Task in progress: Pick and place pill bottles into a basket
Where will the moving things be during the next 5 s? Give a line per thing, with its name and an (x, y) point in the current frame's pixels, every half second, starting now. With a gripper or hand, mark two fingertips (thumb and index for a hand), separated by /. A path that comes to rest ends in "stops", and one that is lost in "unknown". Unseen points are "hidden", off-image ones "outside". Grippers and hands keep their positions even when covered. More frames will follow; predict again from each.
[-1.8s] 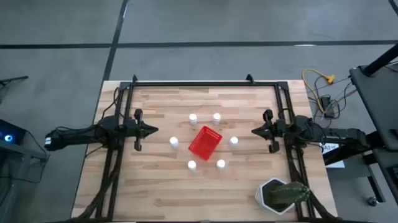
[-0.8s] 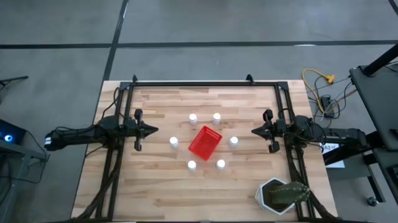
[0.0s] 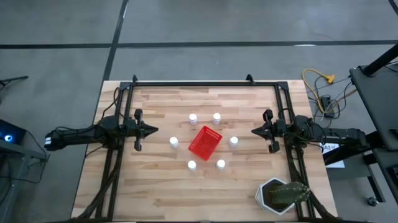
robot's left gripper: (159, 131)/(159, 131) (159, 131)/(159, 131) (159, 131)/(159, 131) (159, 131)/(159, 131) (159, 131)/(159, 131) (159, 131)/(159, 131) (156, 124)/(156, 124) (154, 122)/(154, 122) (162, 128)/(162, 128) (166, 129)/(166, 129) (163, 125)/(163, 125)
robot's right gripper: (251, 131)/(251, 131) (251, 131)/(251, 131) (251, 131)/(251, 131) (251, 131)/(251, 131) (251, 131)/(251, 131) (252, 131)/(252, 131) (256, 127)/(256, 127) (255, 123)/(255, 123) (247, 126)/(247, 126) (246, 125)/(246, 125) (249, 119)/(249, 119)

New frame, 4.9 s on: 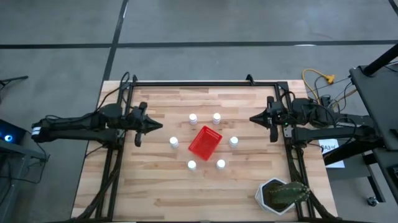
robot's right gripper: (249, 119)/(249, 119) (243, 122)/(243, 122) (239, 127)/(239, 123) (236, 131)/(237, 123) (234, 129)/(235, 120) (230, 128)/(231, 120) (228, 130)/(229, 122) (227, 125)/(228, 116) (222, 123)/(225, 113) (219, 126)/(220, 113) (218, 121)/(219, 110)

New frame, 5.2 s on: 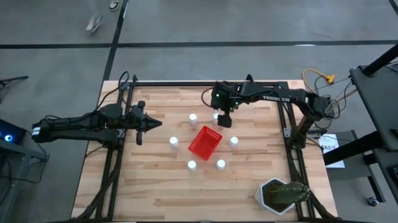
human hand: outside outside outside (40, 68)/(45, 70) (50, 94)/(54, 94) (58, 115)/(62, 113) outside outside outside outside outside
robot's right gripper: (217, 119)/(219, 108) (214, 120)/(216, 109) (214, 120)/(216, 110) (216, 118)/(217, 109) (215, 120)/(217, 112) (214, 121)/(216, 112) (215, 123)/(217, 115) (215, 124)/(216, 115) (214, 122)/(216, 116) (215, 121)/(216, 117) (211, 118)/(211, 114)

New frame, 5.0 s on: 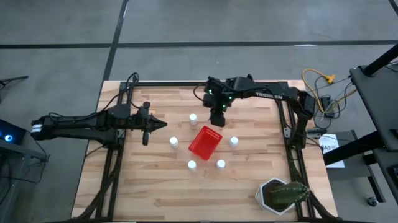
white pill bottle: (212, 117) (205, 131) (206, 133) (207, 132) (208, 131) (208, 130) (207, 130) (206, 134) (204, 139) (202, 143) (202, 144)
robot's right gripper: (210, 119)/(210, 115) (203, 133)/(202, 128) (205, 134)/(205, 129) (206, 134)/(207, 129) (205, 131)/(206, 126) (206, 131)/(208, 126) (205, 131)/(207, 125) (205, 130)/(207, 125) (204, 130)/(206, 124) (204, 132)/(206, 127) (204, 141)/(205, 135)

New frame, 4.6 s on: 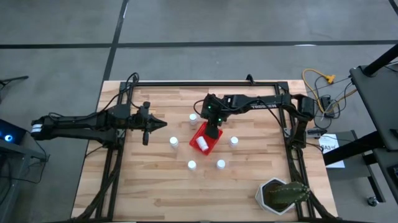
robot's left gripper: (167, 124)/(167, 124) (167, 124)/(167, 124) (167, 123)/(167, 123) (167, 120)/(167, 124) (168, 120)/(168, 124) (171, 120)/(171, 124) (174, 123)/(174, 125) (178, 125)/(178, 125) (188, 131)/(188, 131) (190, 129)/(190, 129) (191, 130)/(191, 130)
robot's right gripper: (204, 133)/(206, 127) (204, 142)/(205, 136) (197, 141)/(197, 135) (206, 116)/(206, 112) (229, 116)/(229, 116) (232, 119)/(232, 119) (231, 120)/(231, 120) (231, 121)/(231, 121) (232, 123)/(232, 123) (245, 125)/(245, 125) (246, 134)/(246, 134)

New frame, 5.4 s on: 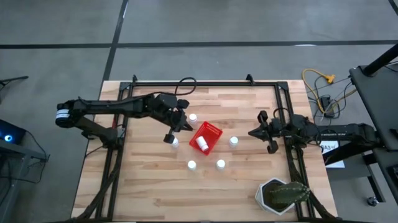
robot's left gripper: (192, 129)/(192, 129) (191, 129)/(191, 129) (192, 126)/(192, 126) (195, 127)/(195, 127) (196, 124)/(196, 124) (197, 121)/(196, 121) (196, 122)/(196, 123) (199, 133)/(199, 133) (200, 135)/(200, 135) (205, 132)/(201, 136) (209, 133)/(199, 140)

